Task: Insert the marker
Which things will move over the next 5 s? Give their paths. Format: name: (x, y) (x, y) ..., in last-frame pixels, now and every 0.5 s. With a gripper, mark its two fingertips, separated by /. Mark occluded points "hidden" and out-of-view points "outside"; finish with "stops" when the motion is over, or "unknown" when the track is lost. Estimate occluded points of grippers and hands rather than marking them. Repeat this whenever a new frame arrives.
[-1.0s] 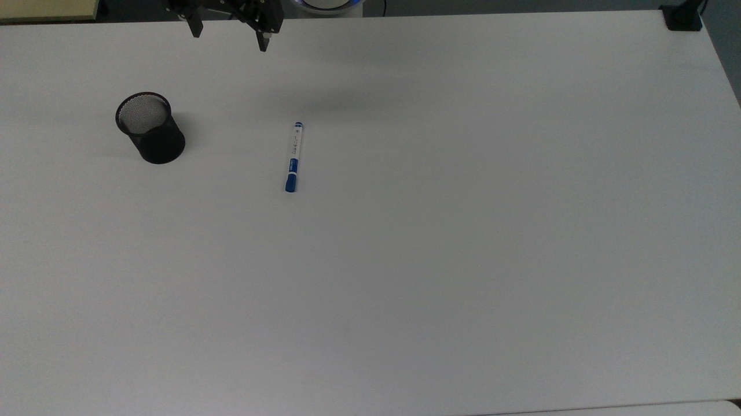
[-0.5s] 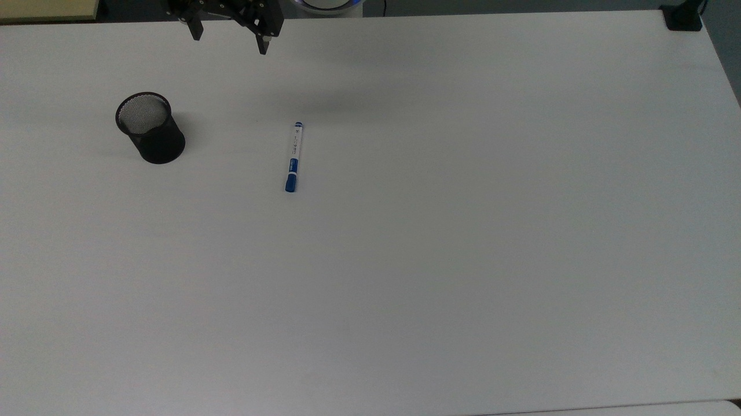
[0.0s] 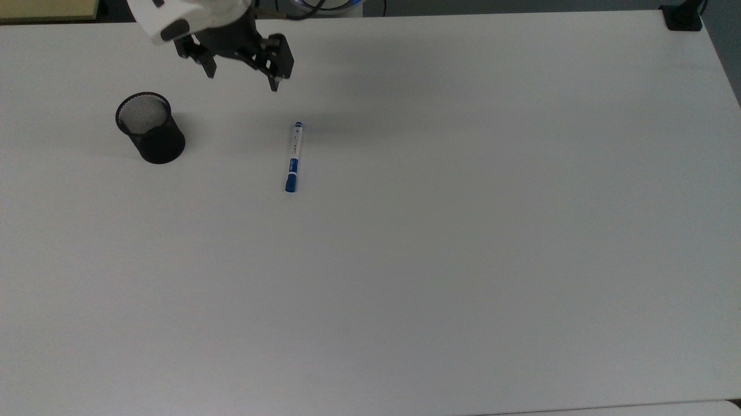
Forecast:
blue and white marker: (294, 157) (294, 157) (294, 157) (295, 157) (303, 157) (282, 150) (201, 125) (93, 107) (76, 112) (74, 104) (89, 78)
gripper: (215, 79)/(272, 89) (249, 152)/(298, 159) (268, 166)/(309, 170) (283, 178)/(312, 181) (294, 182)/(303, 183) (289, 184)/(298, 186) (171, 131)/(182, 134) (61, 119)/(71, 124) (47, 124)/(56, 128) (45, 115)/(54, 120) (60, 85)/(69, 89)

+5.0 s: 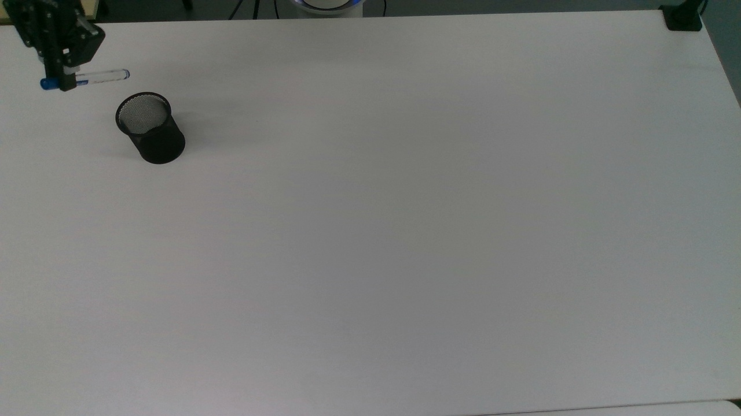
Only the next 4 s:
blue and white marker: (86, 79) (115, 72) (118, 91) (116, 104) (132, 126) (144, 126) stops
gripper: (56, 88)/(66, 92) (90, 80)/(100, 84) (99, 97)/(108, 100) (96, 117)/(105, 121) (81, 110)/(101, 119) (88, 99)/(128, 117) (177, 47)/(233, 65) (242, 22)/(305, 32) (229, 23)/(291, 31)

